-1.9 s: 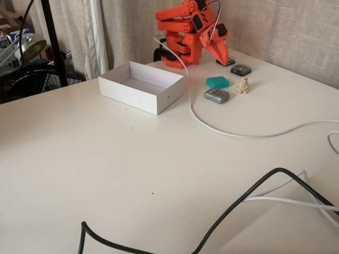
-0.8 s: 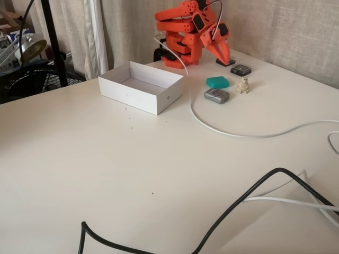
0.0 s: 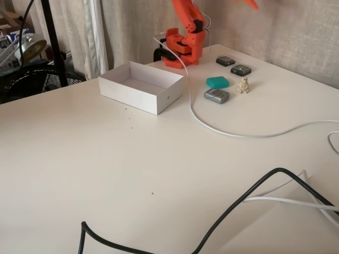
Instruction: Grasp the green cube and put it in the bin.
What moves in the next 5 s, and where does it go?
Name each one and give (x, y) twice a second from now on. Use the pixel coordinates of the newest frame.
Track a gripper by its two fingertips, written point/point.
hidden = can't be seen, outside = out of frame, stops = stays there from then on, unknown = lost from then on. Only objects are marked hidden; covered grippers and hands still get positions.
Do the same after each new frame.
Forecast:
teal green box: (218, 82) (218, 82) (218, 82) (218, 82) (218, 82) (218, 82) (218, 83) (218, 83) (220, 84) (224, 84) (248, 66)
orange robot gripper: (258, 9)/(270, 0) (253, 18)/(267, 12) (233, 48)/(245, 51) (223, 58)/(233, 65) (216, 67)/(226, 77) (215, 74)/(228, 83) (215, 78)/(228, 87) (214, 80)/(228, 89) (216, 81)/(229, 89) (220, 81)/(234, 89) (243, 65)/(262, 67)

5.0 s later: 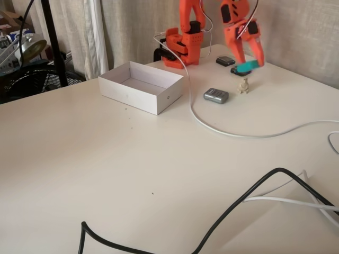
teal green box: (248, 66) (210, 44) (167, 53) (156, 62) (152, 72) (154, 88) (157, 96) stops
orange robot gripper: (243, 65)/(262, 67) (206, 42)/(219, 45) (167, 52)/(174, 57) (157, 61)/(162, 67) (153, 70)/(157, 77) (158, 75)/(164, 80) (202, 61)/(213, 56) (232, 46)/(245, 34) (228, 51)/(240, 41) (222, 60)/(230, 55) (219, 64)/(222, 62)

